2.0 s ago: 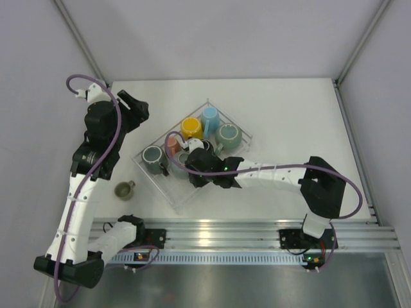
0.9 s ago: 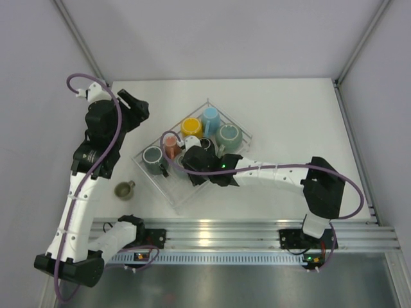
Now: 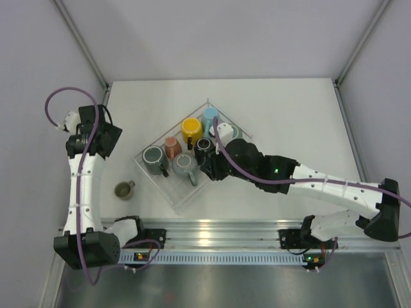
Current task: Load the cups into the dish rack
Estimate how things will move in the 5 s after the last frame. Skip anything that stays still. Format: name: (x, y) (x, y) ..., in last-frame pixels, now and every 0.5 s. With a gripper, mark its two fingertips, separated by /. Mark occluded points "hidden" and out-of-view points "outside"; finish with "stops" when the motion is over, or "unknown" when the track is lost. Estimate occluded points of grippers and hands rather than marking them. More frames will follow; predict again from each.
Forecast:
small olive cup: (124, 190) (124, 190) (124, 190) (123, 189) (118, 186) (118, 136) (148, 113) (172, 115) (185, 120) stops
robot's left gripper: (110, 147)/(116, 134) (112, 175)/(115, 166) (123, 188)/(125, 178) (124, 192)/(126, 183) (121, 186)/(121, 185) (110, 132)/(110, 131) (146, 105)/(146, 104) (179, 118)/(179, 119) (187, 125)/(187, 126) (189, 125)/(189, 127) (191, 127)/(191, 128)
robot's right gripper: (201, 168)/(206, 164) (215, 171)/(222, 165) (219, 169)/(227, 163) (222, 168)/(229, 162) (221, 170)/(229, 164) (209, 168)/(220, 157) (201, 140)/(212, 130) (193, 117)/(199, 112) (189, 116)/(195, 114) (189, 120)/(191, 118) (189, 122)/(190, 120)

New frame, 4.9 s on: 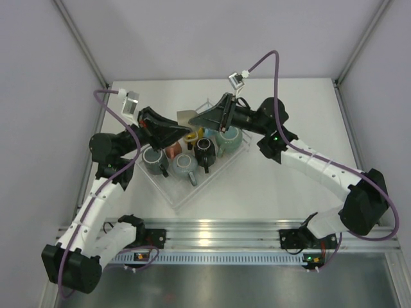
small olive cup: (187, 121) (189, 123) (196, 121) (189, 130) (167, 161) (169, 178) (173, 187) (176, 189) (177, 190) stops
robot's left gripper: (191, 126)/(191, 128) (191, 123)/(192, 131) (181, 121)/(190, 131) (137, 104)/(156, 94) (117, 118)/(129, 99) (118, 120)/(130, 102) stops
robot's right gripper: (189, 121)/(190, 120) (190, 123)/(191, 122) (198, 118)/(200, 118) (195, 127)/(203, 125) (165, 160)/(176, 153) (165, 179)/(176, 169) (167, 188)/(177, 178) (169, 189)/(180, 180) (170, 191)/(181, 182) stops

